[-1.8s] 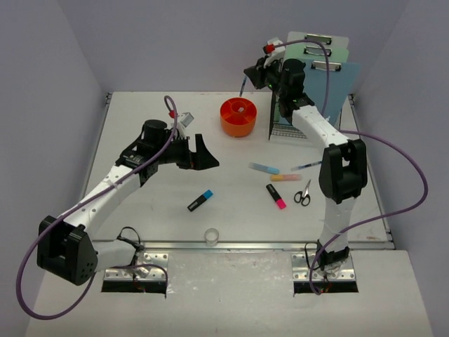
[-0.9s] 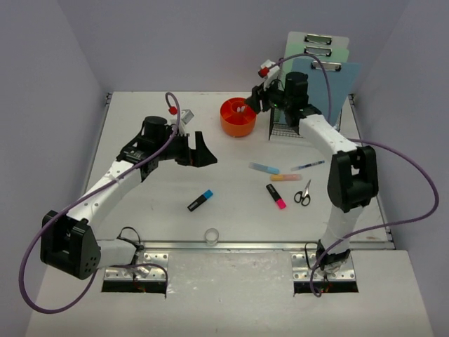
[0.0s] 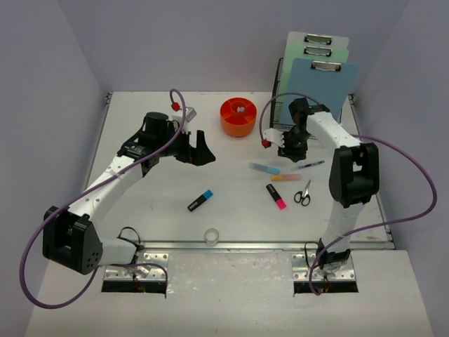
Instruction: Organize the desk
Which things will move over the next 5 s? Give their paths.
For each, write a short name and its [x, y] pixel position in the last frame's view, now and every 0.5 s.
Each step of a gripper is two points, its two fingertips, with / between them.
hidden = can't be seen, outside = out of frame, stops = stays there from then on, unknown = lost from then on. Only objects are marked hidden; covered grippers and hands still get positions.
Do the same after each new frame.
blue pen: [308, 166] [308, 166] [304, 170] [277, 137] [253, 107] [246, 94] [241, 102] [238, 110] stops
black highlighter with blue cap: [200, 201] [200, 201] [200, 201] [200, 201] [200, 201] [200, 201] [200, 201] [200, 201] [201, 198] [209, 181] [214, 155]
robot's left gripper: [198, 153]/[215, 158] [198, 153]/[215, 159] [199, 154]/[215, 159] [196, 150]/[213, 153] [197, 149]/[212, 149] [196, 149]/[211, 148] [191, 156]/[208, 157] [195, 197]/[205, 207] [199, 199]/[207, 207] [203, 198]/[206, 201] [220, 149]/[223, 152]
robot's right gripper: [294, 161]/[294, 153] [297, 170]/[296, 162] [296, 171]/[296, 171] [270, 113]/[270, 112] [252, 87]/[253, 87] [249, 76]/[249, 76] [242, 87]/[242, 87] [235, 101]/[248, 90] [255, 94]/[269, 86] [258, 129]/[269, 127] [226, 150]/[235, 152]

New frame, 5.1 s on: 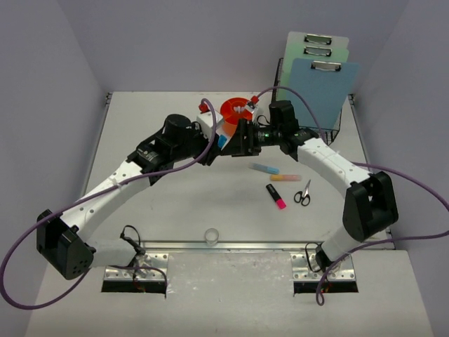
black highlighter with blue cap: [215, 150] [213, 152] [215, 161] [217, 161] [223, 155] [259, 86] [259, 82] [253, 91] [246, 105] stops
robot's left gripper: [219, 148]/[222, 152] [216, 150]/[220, 153] [218, 159]/[221, 162] [220, 160]/[223, 164] [212, 154]/[228, 170] [191, 139]/[210, 148] [195, 142]/[213, 151] [195, 142]/[213, 150] [195, 144]/[213, 152] [195, 142]/[213, 149] [191, 139]/[211, 146]
robot's right gripper: [222, 153]/[231, 155] [215, 155]/[223, 158] [223, 146]/[230, 148] [218, 151]/[224, 151] [222, 152]/[223, 151] [260, 76]/[262, 75] [255, 81]/[257, 80] [249, 87]/[250, 86] [241, 98]/[249, 94] [259, 95]/[265, 90] [274, 197]/[281, 192]

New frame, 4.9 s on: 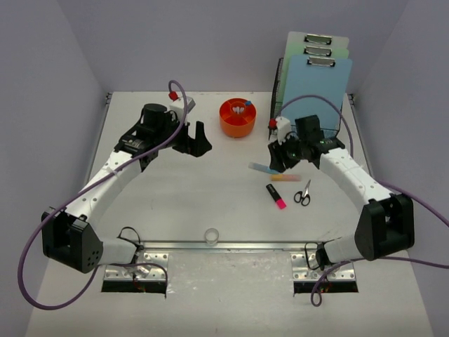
black highlighter with pink cap: [276, 197] [276, 197] [275, 197] [260, 192] [246, 196] hidden hidden hidden hidden [230, 69] [229, 68]
robot's left gripper: [193, 139]/[212, 147] [190, 140]/[210, 147] [190, 141]/[210, 148] [204, 157]/[213, 180] [236, 192]/[229, 209] [255, 208]/[246, 219] [253, 207]/[245, 217] [256, 209]/[255, 210] [252, 209]/[251, 211] [248, 110]/[249, 112] [227, 54]/[229, 54]
robot's right gripper: [269, 166]/[277, 160] [275, 200]/[283, 195] [270, 197]/[278, 192] [257, 191]/[259, 190] [242, 192]/[243, 193] [244, 197]/[246, 198] [247, 198]/[249, 199] [246, 198]/[249, 200] [242, 181]/[259, 195] [275, 134]/[293, 140] [285, 141]/[306, 142]

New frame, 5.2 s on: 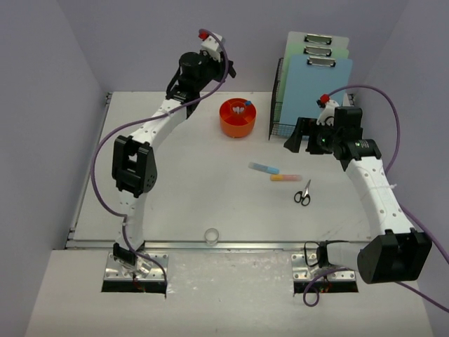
black highlighter with pink cap: [228, 67] [234, 89] [234, 100] [234, 104] [234, 105] [234, 105] [234, 105] [234, 105] [234, 105] [234, 105] hidden
orange highlighter: [286, 178] [286, 178] [286, 178] [286, 178] [286, 178] [286, 178] [287, 179] [287, 181] [288, 181] [287, 180] [256, 129]
robot's left gripper: [230, 60]/[232, 61] [237, 82]/[238, 82] [235, 90]/[237, 91] [231, 84]/[242, 90] [206, 53]/[222, 65] [184, 84]/[201, 93] [184, 86]/[200, 95] stops
robot's right gripper: [286, 144]/[307, 145] [287, 144]/[308, 145] [284, 146]/[305, 146] [289, 147]/[304, 142] [276, 159]/[280, 151] [271, 174]/[272, 167] [275, 183]/[276, 176] [276, 188]/[276, 185] [278, 192]/[278, 182] [276, 181]/[276, 178] [243, 126]/[244, 123]

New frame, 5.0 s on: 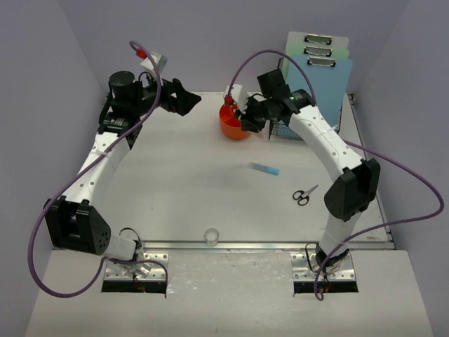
orange highlighter: [255, 131] [264, 112] [257, 105] [253, 112] hidden hidden hidden [248, 122] [248, 122] hidden hidden
light blue highlighter: [265, 168] [265, 168] [265, 168] [265, 168] [265, 168] [265, 168] [265, 168] [265, 168] [265, 168] [254, 144] [253, 132]
robot's left gripper: [182, 87]/[200, 97] [183, 93]/[200, 101] [183, 100]/[200, 107] [183, 103]/[200, 111] [185, 107]/[202, 118] [264, 139]/[267, 158] [280, 155]/[282, 171] [274, 167]/[275, 176] [271, 173]/[271, 177] [260, 137]/[262, 141] [261, 125]/[263, 129]
robot's right gripper: [244, 128]/[245, 124] [264, 97]/[267, 96] [259, 90]/[262, 90] [254, 98]/[256, 97] [247, 101]/[257, 96] [293, 101]/[311, 98] [323, 142]/[342, 147] [321, 146]/[339, 151] [321, 146]/[338, 151] [314, 144]/[327, 149] [281, 137]/[288, 144]

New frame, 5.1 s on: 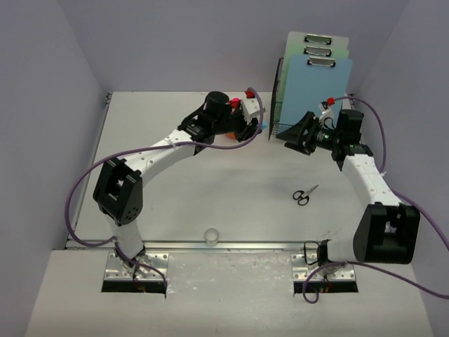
blue pen: hidden hidden hidden hidden [240, 112] [239, 112] [237, 112] [234, 111] [232, 109] stops
black highlighter with blue cap: hidden [246, 109] [246, 109] [246, 109] [246, 109] [247, 109] [248, 111] [248, 116] [247, 121] [244, 124] [242, 125]
black highlighter with pink cap: [235, 105] [235, 105] [235, 105] [235, 105] [235, 105] [235, 104] [237, 104] hidden hidden [247, 110] [248, 112]
orange highlighter: hidden hidden hidden hidden [248, 122] [247, 122] [246, 123] [237, 124] [230, 121] [225, 119] hidden
light blue highlighter: [253, 131] [257, 138] [260, 140] [262, 133] [265, 114] [265, 110] [258, 108] [245, 119] [234, 122] [227, 120] [226, 119]
robot's left gripper: [260, 126]/[262, 130] [265, 139]/[266, 143] [264, 142]/[265, 145] [250, 132]/[259, 154] [185, 105]/[204, 123] [182, 130]/[200, 147] [182, 137]/[200, 153] [187, 154]/[199, 172] [207, 216]/[205, 228] [207, 217]/[207, 225] [211, 224]/[210, 231]
robot's right gripper: [279, 136]/[285, 143] [263, 132]/[270, 137] [263, 138]/[267, 140] [264, 132]/[265, 133] [275, 99]/[277, 99] [262, 105]/[264, 105] [258, 100]/[261, 100] [242, 113]/[257, 105] [247, 101]/[264, 92] [262, 125]/[279, 117] [266, 126]/[282, 119]

